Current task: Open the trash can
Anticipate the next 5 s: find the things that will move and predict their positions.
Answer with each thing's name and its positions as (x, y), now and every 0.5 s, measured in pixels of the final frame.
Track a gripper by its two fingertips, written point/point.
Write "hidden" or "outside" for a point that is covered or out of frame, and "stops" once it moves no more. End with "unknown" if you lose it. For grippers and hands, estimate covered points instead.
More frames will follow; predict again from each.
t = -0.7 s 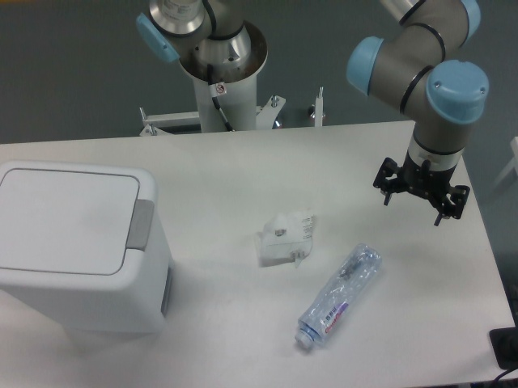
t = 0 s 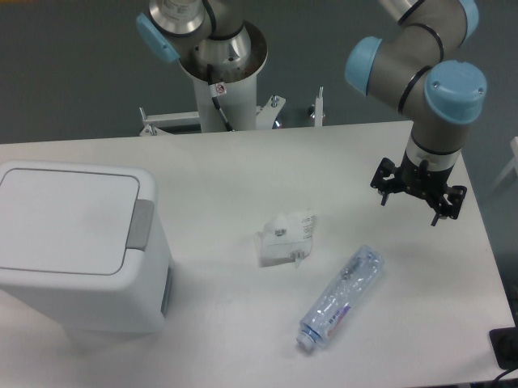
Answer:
white trash can lid: (66, 221) (66, 221) (66, 221) (66, 221) (66, 221) (66, 221) (34, 194) (8, 180) (8, 196) stops
gripper: (430, 226)/(383, 207) (426, 231)/(375, 221) (397, 253)/(344, 244) (325, 263)/(268, 255) (233, 256)/(170, 237) (205, 255)/(143, 235) (202, 258)/(142, 239) (197, 257)/(138, 238) (198, 258)/(138, 238) (270, 253)/(206, 238) (359, 254)/(297, 242)

